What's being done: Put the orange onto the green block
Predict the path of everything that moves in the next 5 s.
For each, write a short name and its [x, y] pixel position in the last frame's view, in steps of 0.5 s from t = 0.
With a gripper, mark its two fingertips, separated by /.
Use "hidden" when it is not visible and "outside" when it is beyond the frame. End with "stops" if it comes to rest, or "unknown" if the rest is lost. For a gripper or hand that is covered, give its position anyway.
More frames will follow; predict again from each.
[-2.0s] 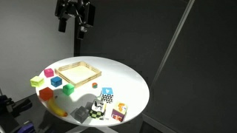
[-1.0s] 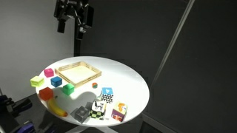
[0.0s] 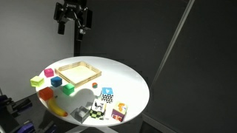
gripper: [78, 40]/[62, 35] [77, 48]/[61, 44] [73, 58]/[57, 53] [71, 61]/[55, 57] [70, 68]/[55, 64] [70, 68]/[55, 65] [68, 72]/[54, 69] [59, 76]/[46, 72] [53, 80]/[40, 75] [51, 85]/[39, 80] [51, 89]/[39, 84]

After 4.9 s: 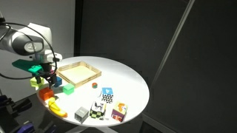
gripper: [51, 89]/[39, 84] [51, 92]/[39, 88] [51, 95]/[40, 91] [50, 95]/[41, 92] [49, 94]/[46, 93] [49, 91]/[49, 91] [50, 88]/[48, 87] [51, 85]/[42, 82] [52, 85]/[41, 81] [51, 88]/[39, 84] [52, 89]/[40, 86]

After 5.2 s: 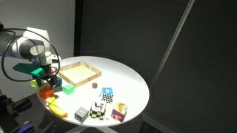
orange block: [47, 92] [47, 92] [47, 92] [48, 92] [49, 92] [50, 91] [53, 86] [57, 81] [62, 78] [64, 78] [66, 79]
gripper: [52, 90]/[41, 86] [52, 90]/[41, 87] [53, 92]/[42, 89] [53, 93]/[43, 91] [52, 94]/[46, 92] [53, 91]/[47, 89] [55, 85]/[49, 83] [60, 81]/[55, 79] [64, 78]/[60, 75] [67, 76]/[62, 74] [68, 78]/[64, 76]

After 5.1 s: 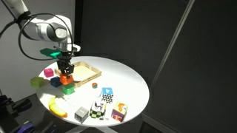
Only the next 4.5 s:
orange block: [66, 79] [68, 82] [68, 83] stops
gripper: [68, 79]/[64, 77] [70, 82]/[65, 80] [70, 83]/[66, 81] [70, 84]/[66, 82] [72, 83]/[64, 80] [70, 81]/[61, 77] [64, 76]/[54, 71] [63, 70]/[53, 65] [60, 66]/[50, 61] [56, 64]/[46, 59]

